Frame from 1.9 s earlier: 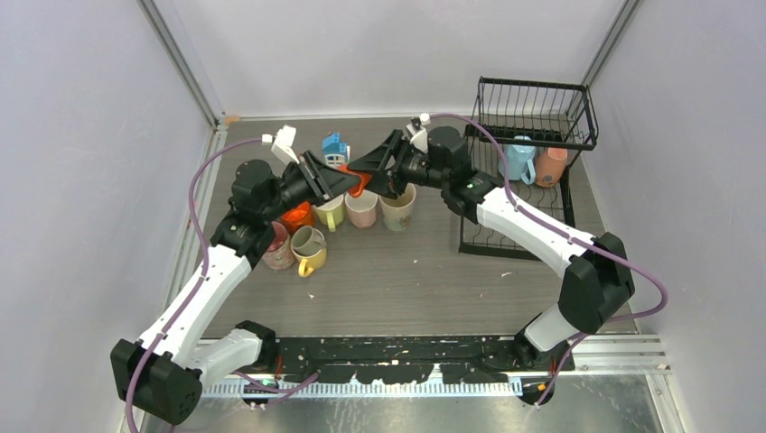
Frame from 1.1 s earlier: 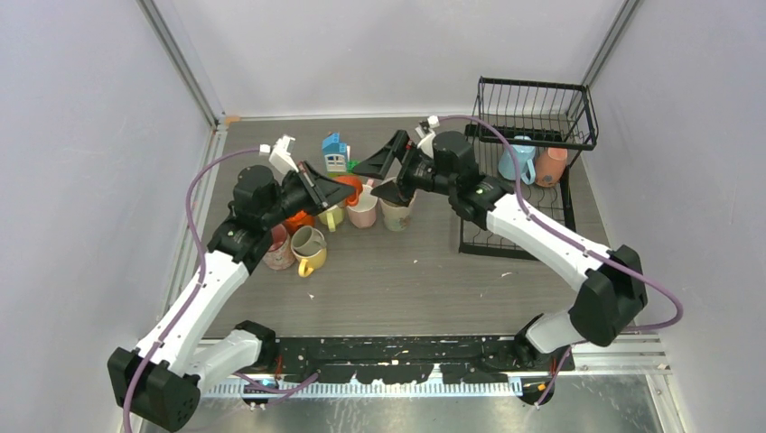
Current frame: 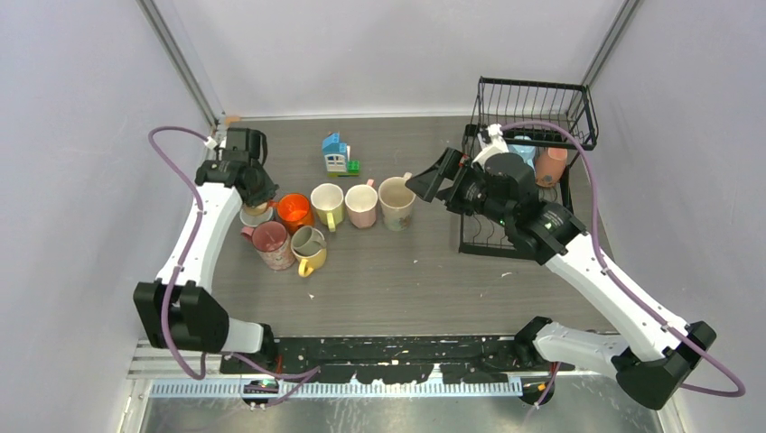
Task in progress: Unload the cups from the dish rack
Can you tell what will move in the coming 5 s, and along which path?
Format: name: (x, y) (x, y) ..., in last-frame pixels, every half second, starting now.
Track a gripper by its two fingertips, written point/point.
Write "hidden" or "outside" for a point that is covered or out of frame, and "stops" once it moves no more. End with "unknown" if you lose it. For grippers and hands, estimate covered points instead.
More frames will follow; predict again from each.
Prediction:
robot's left gripper: (266, 198)/(268, 197) (256, 202)/(258, 201) (262, 206)/(263, 205) (262, 207)/(264, 206) (262, 207)/(265, 205) (261, 208)/(266, 204) (260, 207)/(266, 203) (259, 206)/(265, 201) (251, 205)/(267, 192) (241, 202)/(271, 179) (302, 217)/(338, 210)
robot's right gripper: (408, 183)/(436, 193) (413, 186)/(441, 196) (413, 188)/(441, 198) (414, 190)/(442, 199) (415, 190)/(444, 199) (415, 190)/(444, 199) (415, 190)/(444, 199) (415, 190)/(444, 199) (415, 191)/(444, 199) (428, 200)/(455, 207) (443, 199)/(474, 209)

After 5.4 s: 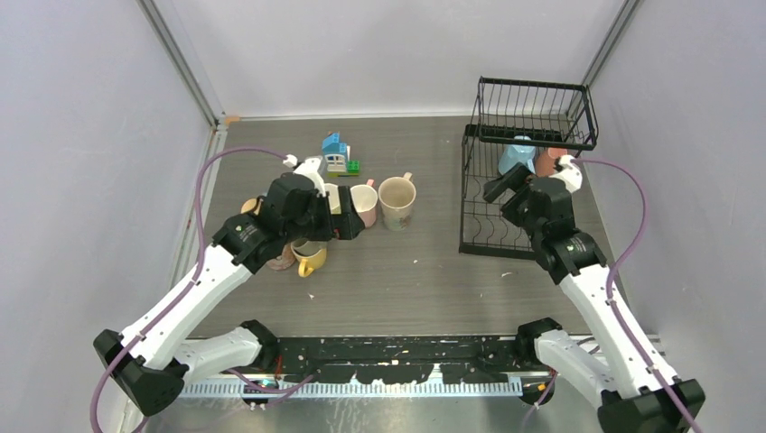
robot's left gripper: (328, 224)/(363, 224) (339, 235)/(371, 239) (340, 235)/(372, 240) (341, 232)/(373, 239) (342, 232)/(373, 239) (345, 233)/(375, 240) stops
robot's right gripper: (487, 185)/(515, 206) (516, 182)/(534, 207) (526, 174)/(540, 197) (531, 169)/(542, 186) (530, 164)/(539, 177) (523, 164)/(533, 176) (517, 168)/(526, 178) (515, 168)/(523, 176) (512, 175)/(518, 180) (513, 179)/(521, 184) (512, 166)/(522, 173)

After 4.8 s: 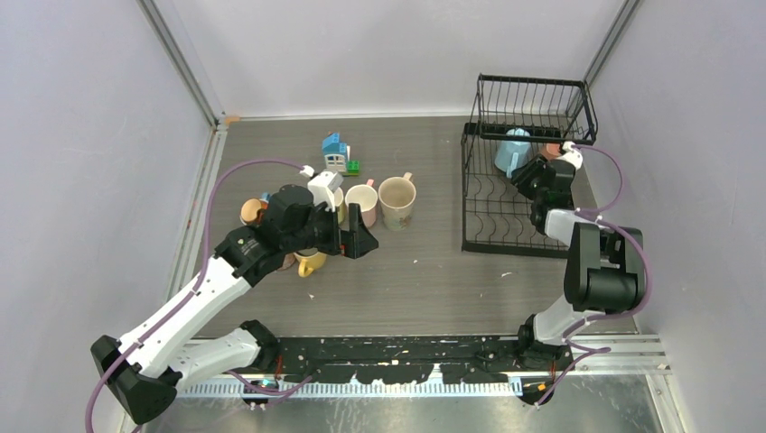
salmon pink mug: (552, 159) (552, 159) (552, 159) (551, 157) (549, 153) (547, 151) (546, 151) (546, 151) (546, 151) (534, 161) (521, 177)
light blue mug: (512, 151) (512, 150) (512, 148) (512, 146) (511, 143) (511, 142) (510, 141) (510, 141) (510, 141) (499, 148) (488, 159)
black wire dish rack: (527, 165) (527, 165) (527, 164) (526, 163) (526, 160) (525, 158) (524, 157) (524, 157) (524, 157) (510, 163) (494, 177)
robot's right gripper: (514, 171)/(524, 178) (510, 163)/(519, 170) (511, 164)/(519, 172) (510, 157)/(519, 166) (507, 155)/(518, 165) (509, 158)/(514, 162) (504, 172)/(506, 174) (479, 184)/(481, 186) (471, 212)/(472, 213) (437, 226)/(439, 227) (419, 244)/(421, 245)

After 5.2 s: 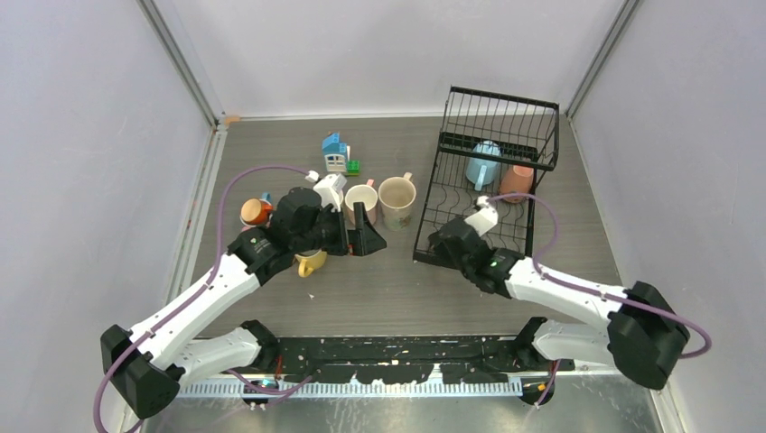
robot's right gripper: (432, 236)/(436, 238) (472, 193)/(477, 201) (480, 181)/(489, 191) (482, 180)/(493, 188) (497, 173)/(507, 183) (525, 185)/(534, 198) (528, 175)/(533, 196) (530, 163)/(530, 187) (531, 165)/(529, 191) (527, 169)/(526, 196) (526, 173)/(525, 197)

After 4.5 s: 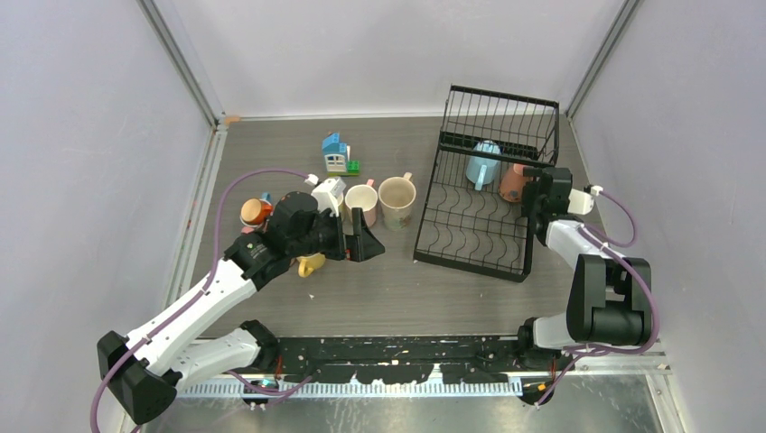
salmon pink mug: (515, 182) (514, 183) (512, 184) (509, 188) (505, 195) (504, 199) (504, 203) stops
robot's right gripper: (527, 169)/(526, 196) (526, 173)/(525, 197) (521, 176)/(522, 197) (515, 180)/(516, 201) (506, 185)/(508, 206) (497, 190)/(500, 211) (501, 194)/(506, 216) (504, 195)/(526, 222) (502, 185)/(533, 204) (497, 189)/(528, 204) (497, 186)/(525, 200)

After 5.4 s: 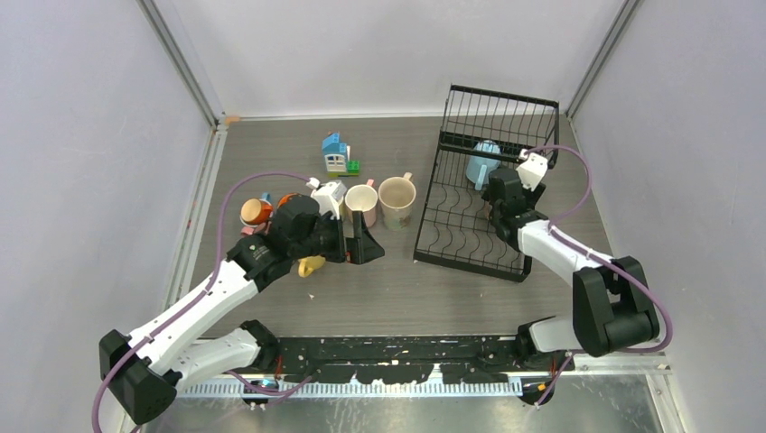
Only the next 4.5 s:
salmon pink mug: (504, 207) (499, 219) (479, 226) (465, 221) (447, 211) (430, 202) (415, 194) (400, 195) (378, 218) (355, 241)
robot's left gripper: (356, 247)/(383, 251) (356, 249)/(384, 250) (365, 249)/(391, 242) (379, 239)/(402, 225) (396, 229)/(413, 211) (410, 207)/(418, 189) (413, 190)/(414, 182) (403, 182)/(404, 180) (379, 210)/(382, 209) (359, 251)/(362, 251)
robot's right gripper: (499, 188)/(523, 199) (498, 197)/(523, 209) (478, 203)/(503, 214) (467, 201)/(491, 213) (452, 187)/(472, 201) (434, 180)/(450, 195) (422, 170)/(431, 187) (414, 162)/(420, 182) (430, 157)/(448, 177) (445, 172)/(471, 190)

